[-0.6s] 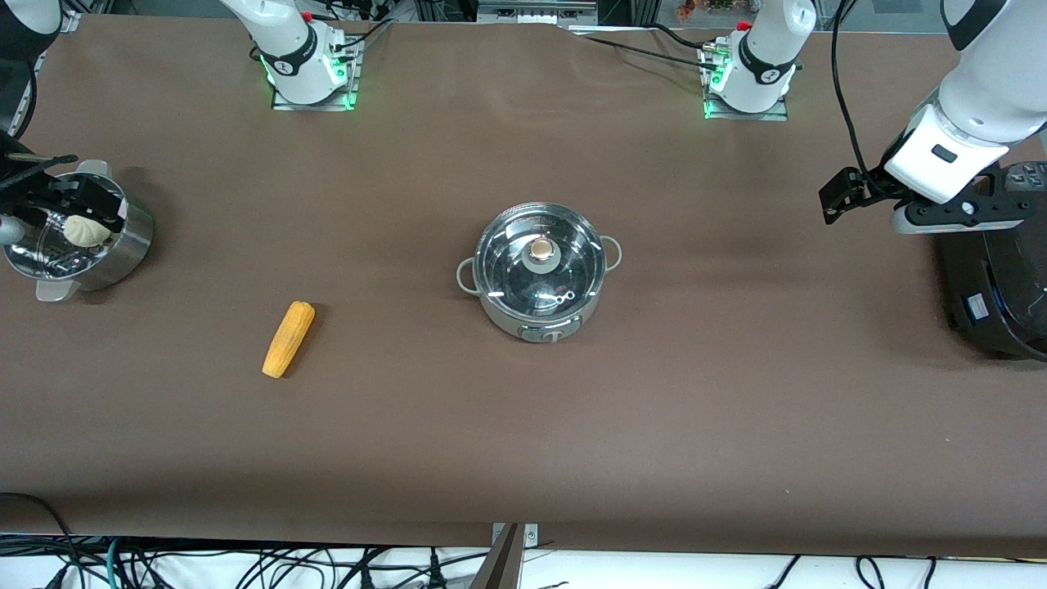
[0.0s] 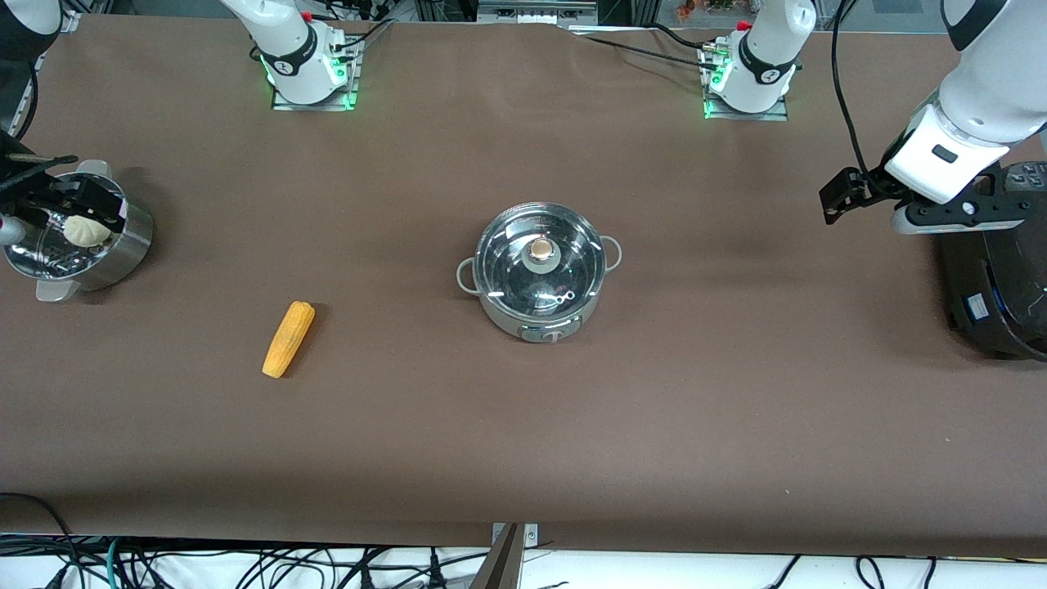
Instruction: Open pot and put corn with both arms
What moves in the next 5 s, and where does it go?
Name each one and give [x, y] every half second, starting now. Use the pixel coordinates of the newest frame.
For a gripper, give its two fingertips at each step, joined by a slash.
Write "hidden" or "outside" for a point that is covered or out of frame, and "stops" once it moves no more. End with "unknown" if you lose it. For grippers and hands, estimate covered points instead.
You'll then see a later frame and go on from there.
yellow corn cob: [288, 339] [288, 339] [288, 339] [288, 339] [288, 339] [288, 339] [288, 339] [292, 330] [299, 317] [306, 304] [390, 291]
glass lid with knob: [540, 260] [540, 260] [540, 260] [540, 260] [540, 260] [540, 260] [540, 260] [587, 259] [660, 258] [733, 257] [742, 277]
robot's left gripper: [829, 217]/[894, 214] [824, 218]/[890, 215] [812, 219]/[877, 218] [808, 219]/[872, 218] [682, 213]/[743, 220] [534, 244]/[586, 249] [515, 249]/[563, 256] [528, 249]/[553, 253] [553, 251]/[581, 254] [725, 249]/[757, 253] [770, 309]/[796, 315]
robot's right gripper: [49, 222]/[118, 227] [49, 222]/[118, 227] [49, 222]/[118, 227] [63, 228]/[129, 232] [154, 286]/[206, 289] [231, 330]/[276, 334] [255, 345]/[296, 350] [276, 343]/[310, 348] [290, 343]/[305, 345] [318, 317]/[320, 317] [458, 260]/[460, 260]

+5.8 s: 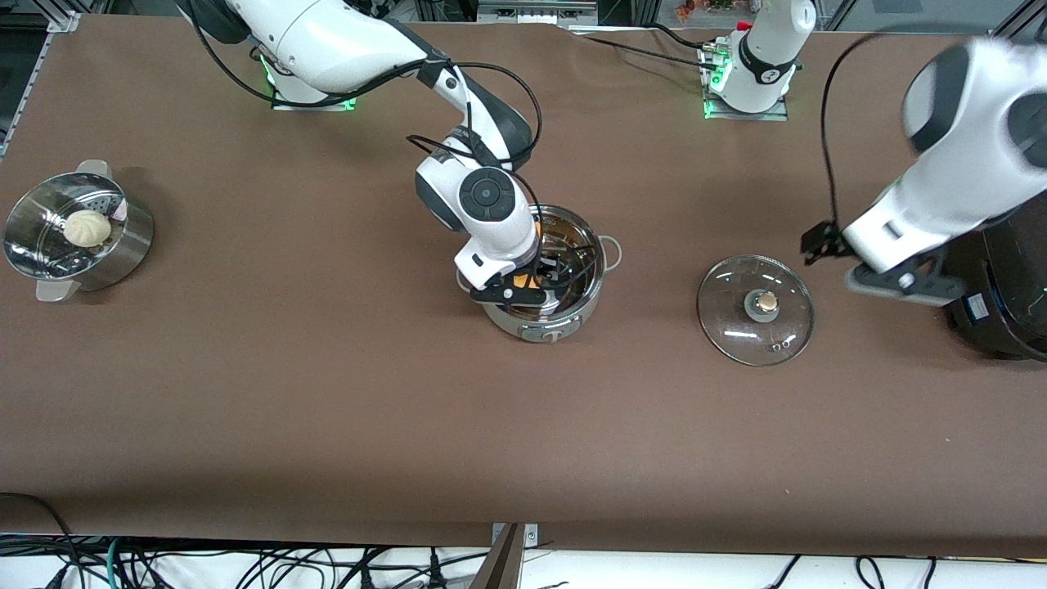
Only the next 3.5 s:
robot's left gripper: [810, 259]/[870, 269] [848, 243]/[916, 243] [853, 239]/[920, 238] stops
robot's right gripper: [527, 278]/[529, 278] [529, 281]/[540, 282] [514, 282]/[557, 285] [405, 300]/[460, 303] [214, 281]/[275, 294] [73, 228]/[131, 246] [68, 202]/[131, 214] [65, 211]/[128, 221]

